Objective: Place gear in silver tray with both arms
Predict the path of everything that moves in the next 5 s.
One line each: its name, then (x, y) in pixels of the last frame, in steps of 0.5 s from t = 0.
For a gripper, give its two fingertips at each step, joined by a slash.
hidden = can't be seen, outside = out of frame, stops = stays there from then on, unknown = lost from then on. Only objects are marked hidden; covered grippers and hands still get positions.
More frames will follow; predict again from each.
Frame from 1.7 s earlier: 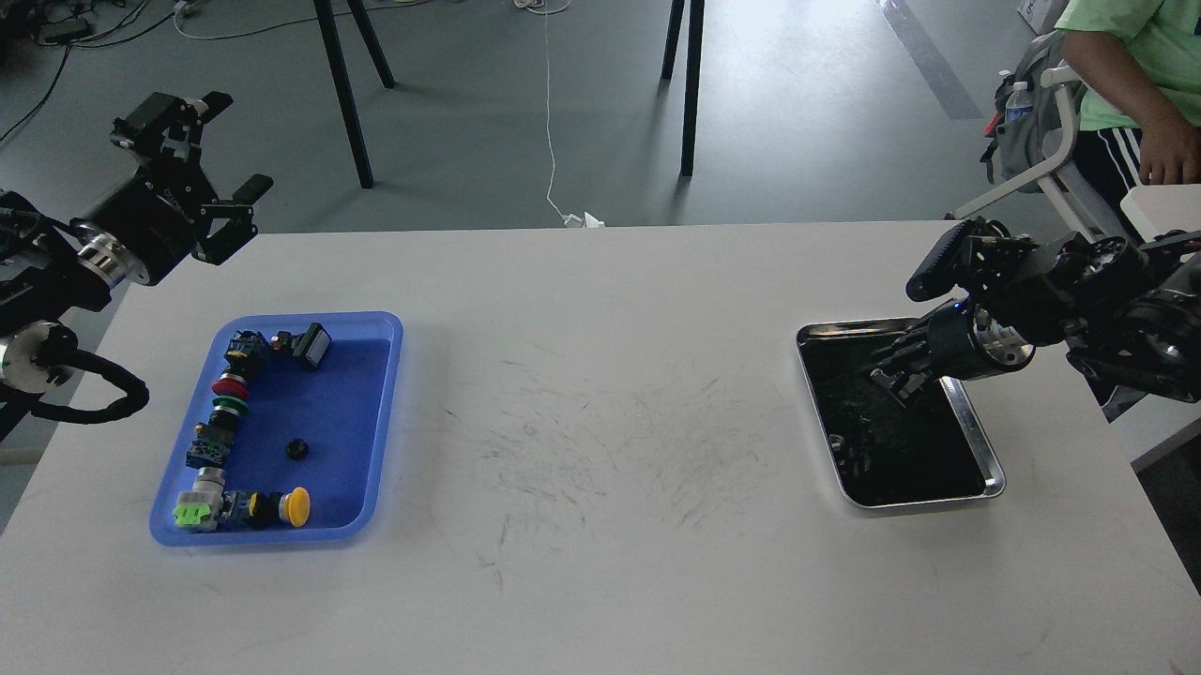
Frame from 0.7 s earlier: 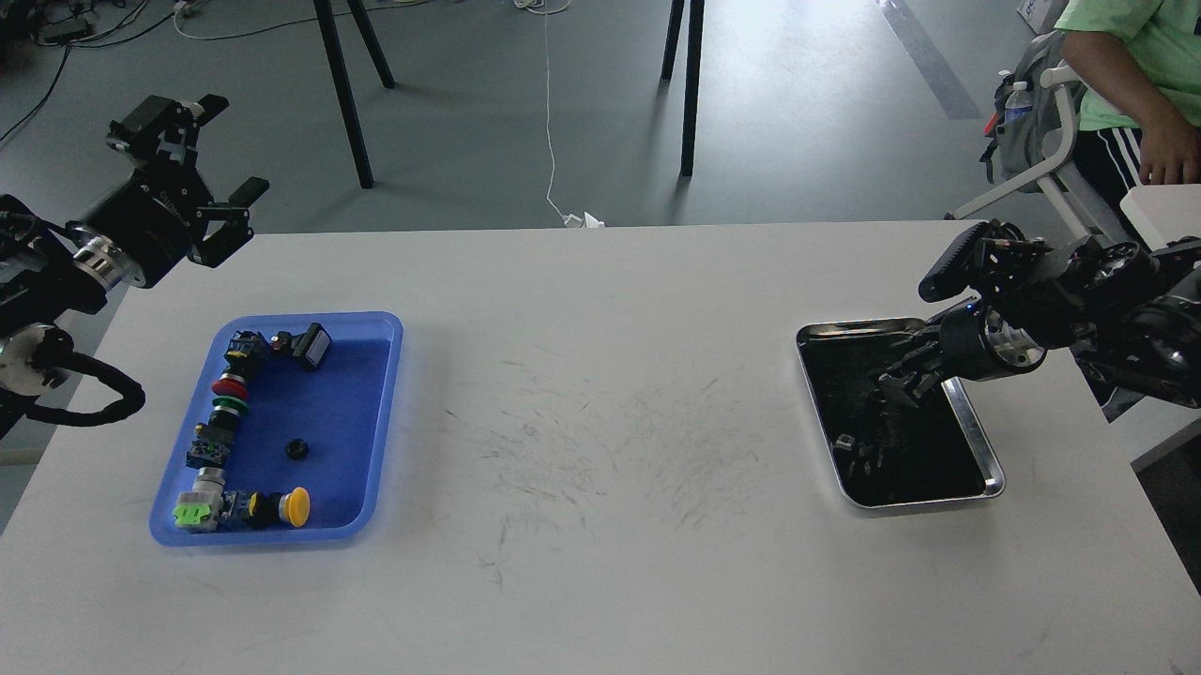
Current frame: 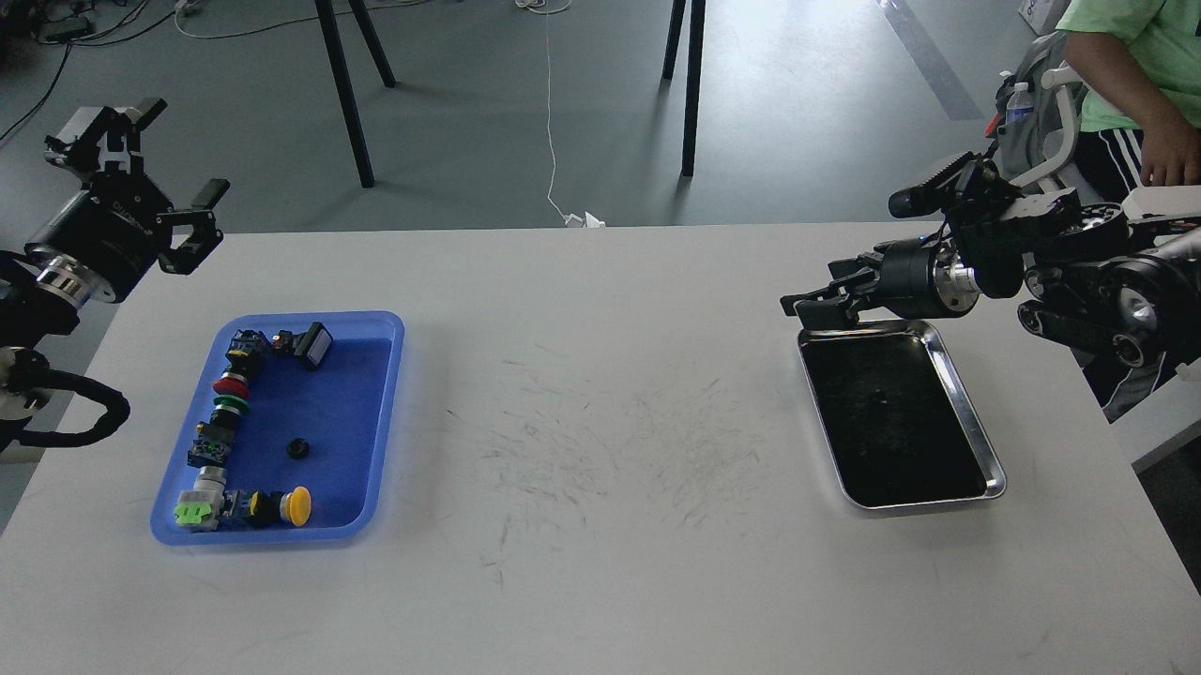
robot's left gripper: (156, 107)/(219, 180) (196, 114)/(250, 191) (290, 172)/(298, 239) (384, 307)/(354, 336) (371, 377)/(328, 384) (348, 437)/(299, 415) (344, 447)/(295, 420) (324, 451)/(279, 429) (328, 452)/(293, 435) (317, 454)/(285, 439) (316, 455)/(294, 444)
robot's right gripper: (790, 308)/(833, 276) (730, 200)/(778, 196) (788, 75)/(820, 111) (816, 64)/(832, 115) (815, 63)/(831, 114) (838, 50)/(847, 105) (826, 52)/(835, 107) (824, 55)/(834, 110) stops

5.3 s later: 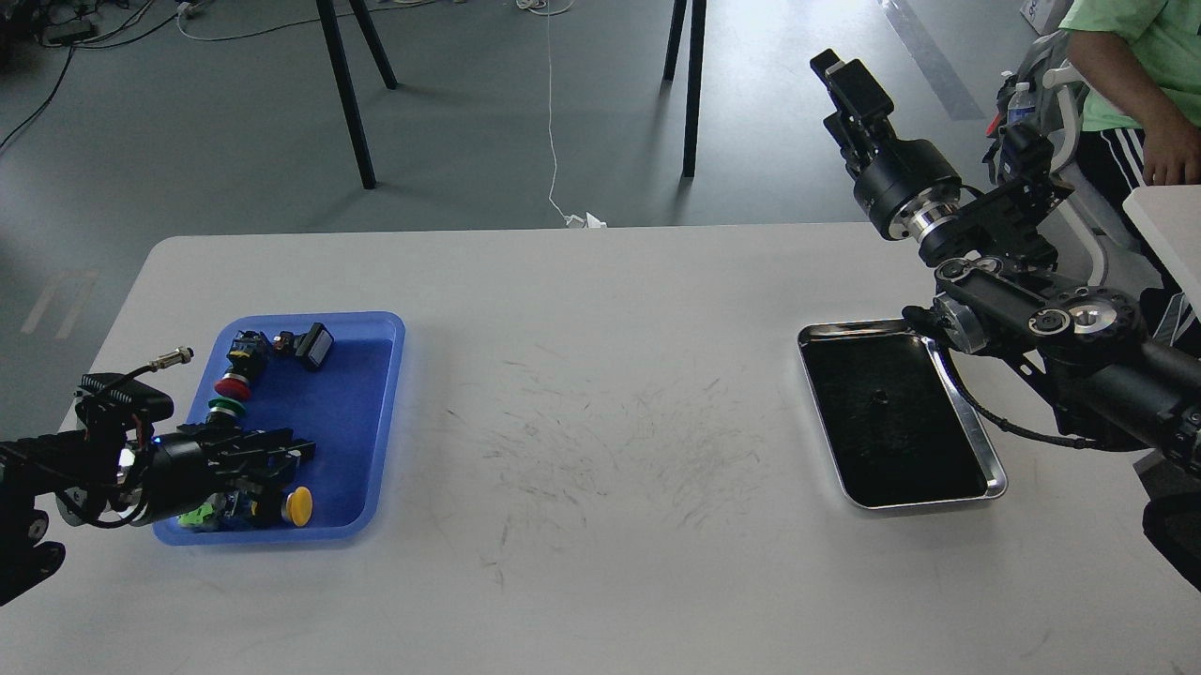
small black gear: (300, 448) (302, 448) (328, 414) (425, 338) (613, 363) (711, 414) stops
robot's left gripper: (314, 455)/(295, 446) (316, 452)/(303, 445) (316, 409)/(304, 404) (433, 344)/(422, 337) (628, 367)/(618, 356) (729, 424)/(719, 412) (715, 420)/(703, 410) (729, 422)/(699, 396) (695, 343)/(647, 325) (484, 162)/(449, 195) (355, 102)/(359, 169)
robot's right gripper: (820, 61)/(830, 115) (819, 62)/(830, 116) (819, 63)/(830, 117) (826, 55)/(836, 110) (832, 53)/(842, 109) (839, 54)/(849, 109) (838, 58)/(848, 113) (835, 59)/(846, 114) (824, 63)/(837, 117) (829, 44)/(842, 99) (739, 129)/(777, 164)

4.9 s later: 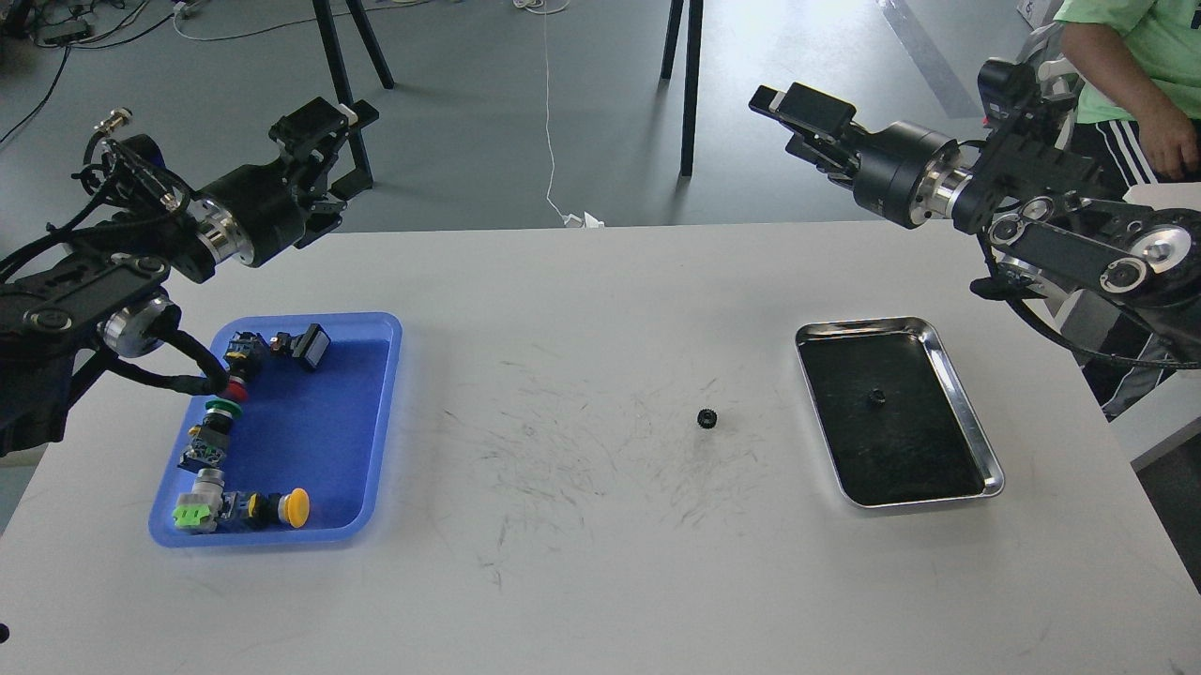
small black gear: (708, 418) (708, 418) (708, 418) (708, 418) (708, 418) (708, 418) (708, 418) (708, 418) (708, 419) (709, 420) (715, 390)
robot's left gripper: (368, 110)/(366, 174) (315, 78)/(341, 155) (318, 66)/(357, 143) (337, 57)/(381, 133) (322, 49)/(370, 124) (318, 51)/(366, 126) (315, 53)/(364, 128) (314, 53)/(363, 128) (308, 50)/(358, 125) (306, 53)/(355, 128) (298, 53)/(348, 127)
robot's right gripper: (760, 99)/(792, 140) (720, 204)/(772, 209) (702, 319)/(749, 284) (692, 406)/(725, 355) (711, 437)/(739, 382) (692, 451)/(716, 400) (698, 445)/(718, 406) (707, 443)/(722, 413) (706, 435)/(722, 405) (705, 429)/(710, 420) (706, 403)/(707, 402)

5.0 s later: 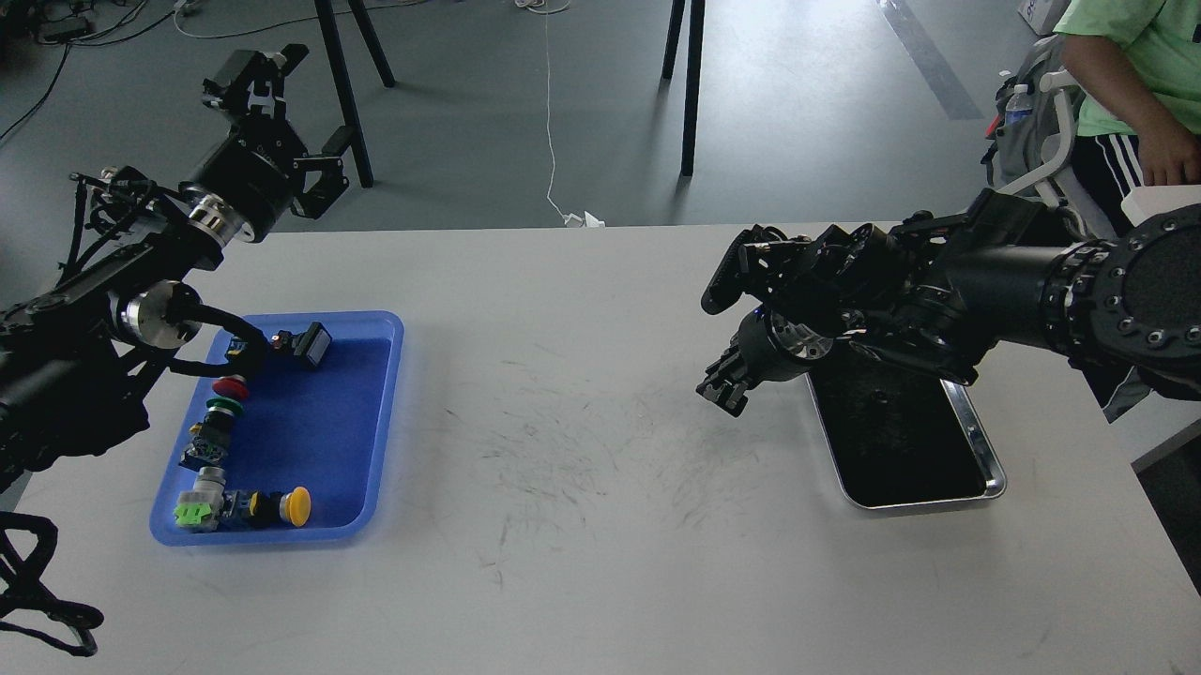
small black gear: (715, 388) (779, 371) (875, 409) (918, 431) (923, 444) (922, 455) stops
robot's left gripper: (298, 53)/(348, 127) (300, 64)/(348, 137) (303, 67)/(351, 141) (302, 74)/(350, 147) (304, 77)/(351, 149) (301, 78)/(349, 151) (310, 79)/(357, 151) (356, 80)/(400, 155) (366, 80)/(409, 154) (352, 101)/(389, 176) (329, 96)/(367, 172)
robot's right gripper: (708, 400)/(708, 399) (787, 368)/(788, 368) (901, 409)/(901, 409) (916, 432)/(916, 431) (917, 447)/(931, 416) (865, 380)/(893, 342) (778, 166)/(828, 158) outside/(842, 47) outside/(812, 77) (787, 78)/(772, 153) (806, 50)/(781, 128)

